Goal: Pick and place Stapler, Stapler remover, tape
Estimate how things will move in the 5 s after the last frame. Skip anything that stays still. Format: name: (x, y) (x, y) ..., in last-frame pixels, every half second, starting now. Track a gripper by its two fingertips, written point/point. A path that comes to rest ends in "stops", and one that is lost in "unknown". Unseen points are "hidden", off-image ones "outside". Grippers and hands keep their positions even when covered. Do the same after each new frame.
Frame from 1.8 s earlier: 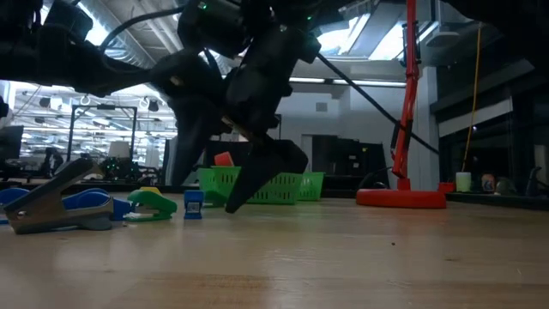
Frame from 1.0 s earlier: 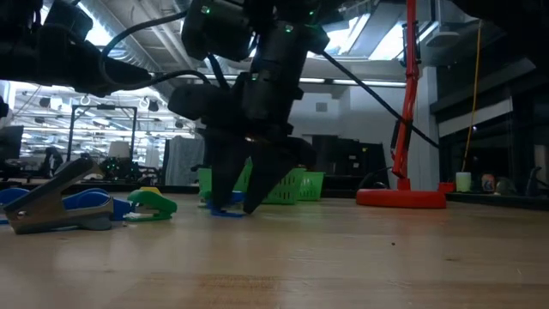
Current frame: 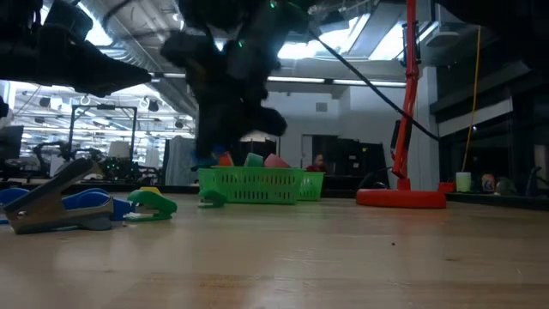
small blue stapler: (208, 159) (210, 128) hidden hidden hidden hidden hidden hidden hidden hidden hidden
robot's right gripper: (201, 158)/(211, 163) (192, 111)/(199, 116) (216, 123)/(222, 127) (217, 139)/(226, 142) (202, 133)/(221, 143) (170, 123)/(187, 131) (172, 128)/(188, 135) (196, 141)/(195, 139) (195, 175)/(192, 170) (200, 199)/(197, 192) (213, 211)/(209, 204)

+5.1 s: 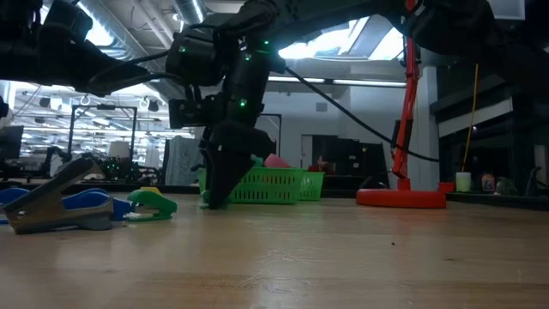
small green stapler: (212, 199) (213, 199) (224, 155) (223, 139) (222, 122) (220, 120) (216, 142) hidden hidden hidden hidden
robot's right gripper: (213, 211)/(210, 205) (210, 210)/(210, 209) (216, 161)/(216, 162) (223, 114)/(224, 115) (216, 109)/(218, 109) (214, 123)/(218, 124) (211, 144)/(216, 144) (208, 144)/(218, 144) (186, 136)/(202, 143) (136, 106)/(145, 120) (99, 82)/(100, 93)

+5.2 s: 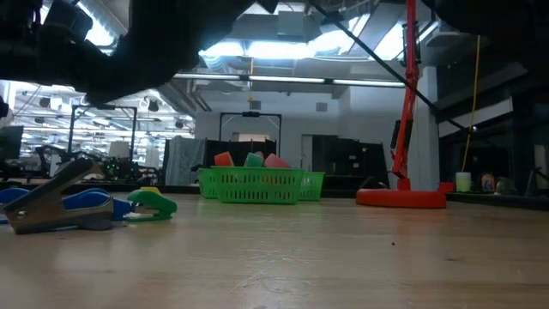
grey metal staple remover: (58, 203) (59, 203) (63, 203) (75, 203) (84, 202) (103, 175) (136, 133) (168, 90) (206, 99) (249, 121) (296, 141)
green stapler: (152, 205) (152, 205) (152, 205) (152, 205) (152, 205) (156, 205) (162, 205) (168, 205) stops
robot's right gripper: (91, 93)/(91, 102) (36, 118)/(42, 132) (23, 147)/(26, 163) (69, 169)/(65, 182) (92, 192)/(88, 195) (90, 192)/(90, 194) (108, 162)/(110, 171) (168, 79)/(167, 90) (199, 84)/(201, 91) (242, 115)/(245, 120) (295, 140)/(301, 139)

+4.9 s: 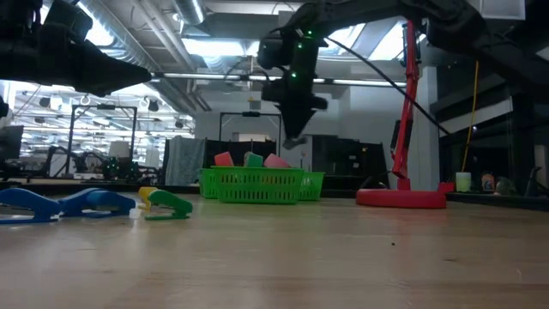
robot's right gripper: (287, 138)/(293, 138) (294, 139)/(303, 139) (302, 142)/(313, 141) (292, 141)/(313, 139) (265, 129)/(287, 129) (200, 87)/(230, 99) (166, 48)/(201, 72) (163, 49)/(195, 70) (155, 47)/(189, 70) (127, 45)/(165, 71) (100, 105)/(135, 115)

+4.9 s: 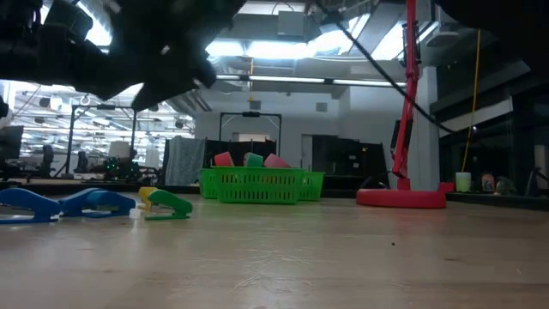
small yellow stapler: (150, 198) (150, 198) (150, 198) (148, 198) (159, 196) (177, 155) (196, 141) (215, 136) (231, 138) (233, 160) hidden
robot's right gripper: (101, 94)/(135, 106) (110, 150)/(152, 157) (128, 190)/(166, 186) (143, 194)/(157, 192) (149, 198)/(160, 196) (170, 155)/(179, 154) (190, 122)/(196, 122) (214, 122)/(220, 123) (226, 135)/(232, 135) (223, 152)/(233, 153) (209, 150)/(225, 154)

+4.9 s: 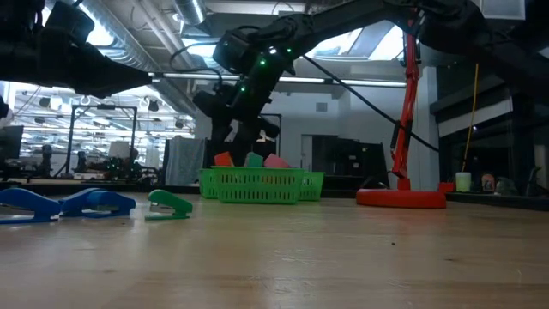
green stapler: (169, 205) (169, 205) (169, 205) (169, 205) (169, 205) (169, 205) (171, 200) (176, 123) (185, 68) (205, 99) (220, 120)
robot's right gripper: (211, 151)/(228, 155) (184, 120)/(202, 127) (154, 78)/(167, 96) (169, 116)/(169, 125) (151, 174)/(151, 169) (169, 217)/(167, 208) (154, 200)/(154, 198) (157, 95)/(159, 99) (169, 58)/(169, 62) (197, 96)/(199, 98) (214, 121)/(218, 122)

